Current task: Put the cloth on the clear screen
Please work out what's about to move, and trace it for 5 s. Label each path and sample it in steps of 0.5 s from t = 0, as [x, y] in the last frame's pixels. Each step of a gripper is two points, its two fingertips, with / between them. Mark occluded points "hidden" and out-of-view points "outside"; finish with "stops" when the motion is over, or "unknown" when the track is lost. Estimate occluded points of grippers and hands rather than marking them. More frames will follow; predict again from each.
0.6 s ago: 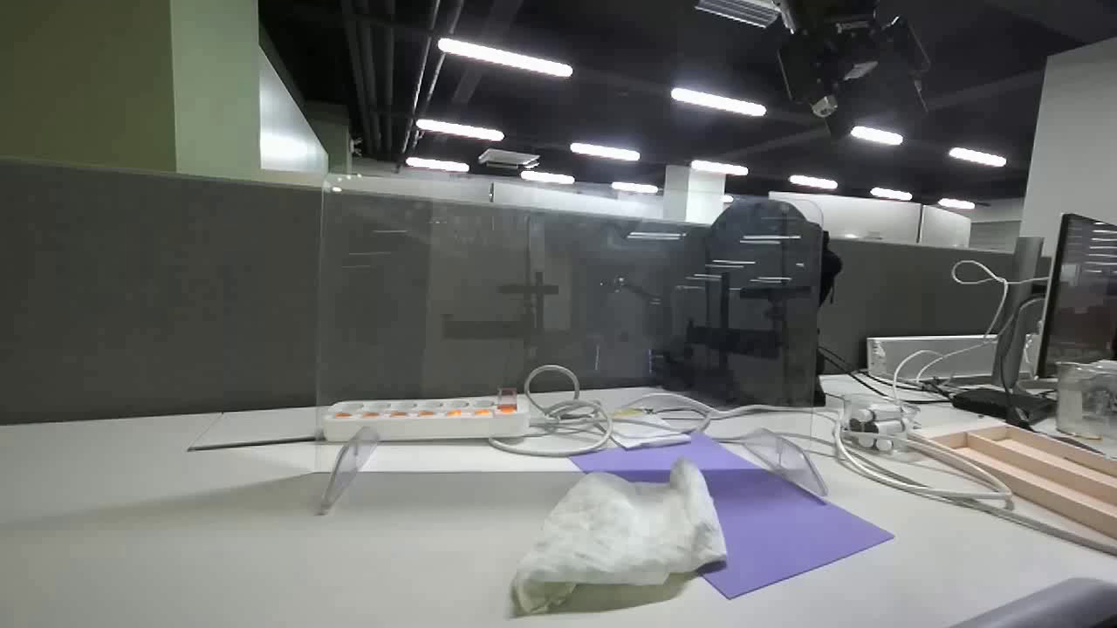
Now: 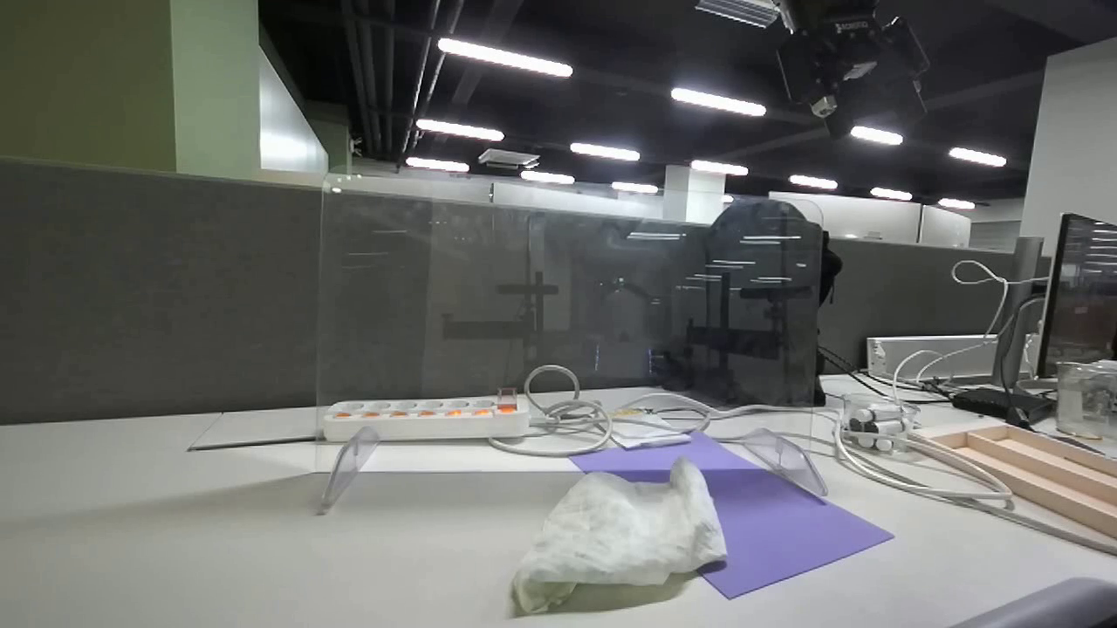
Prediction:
gripper: [908, 122]/[846, 136] [884, 137]/[823, 151] [799, 231]/[730, 247] [761, 318]/[690, 334] [761, 326]/[693, 348] [731, 369]/[656, 377] [720, 429]/[642, 427] [734, 474]/[655, 471] [746, 505]/[666, 502] [741, 519]/[664, 516] [706, 522]/[670, 521]

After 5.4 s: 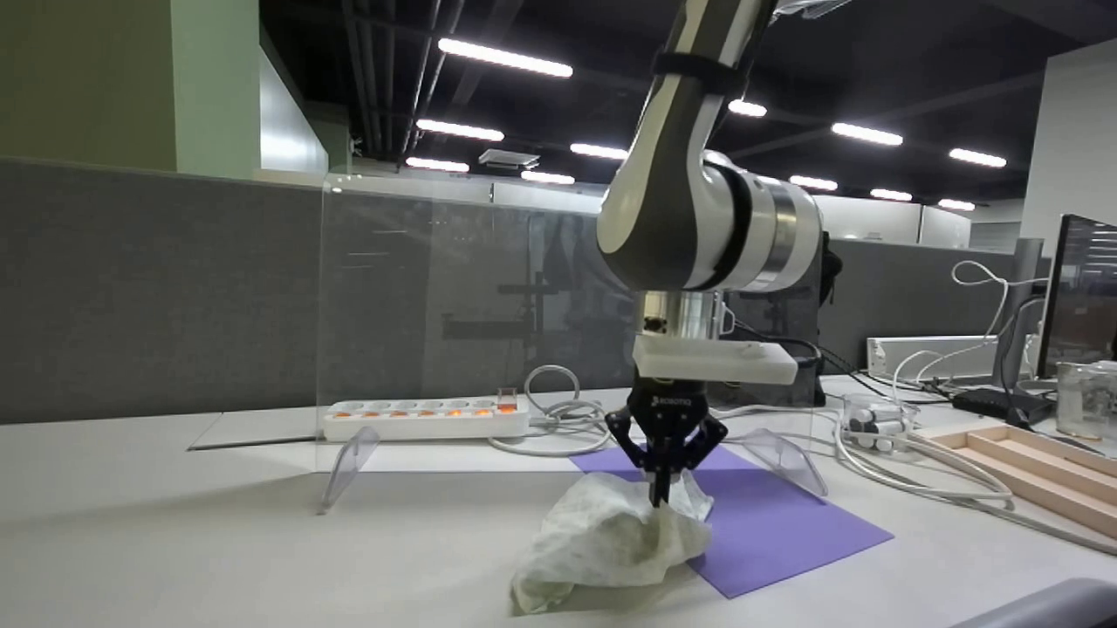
pale green patterned cloth: [611, 536] [585, 521] [571, 425] [573, 382] [546, 310] [524, 213] [537, 142] [566, 149] [572, 185] [572, 201] [560, 232]
gripper: [660, 502]/[658, 502] [613, 423]/[612, 423] [574, 306]/[573, 306] [572, 247]/[571, 247] [548, 212]/[547, 212] [530, 95]/[530, 95] [558, 40]/[558, 40] [575, 57]/[575, 57] [594, 104]/[593, 104] [610, 130]/[609, 130] [634, 143]/[606, 142]

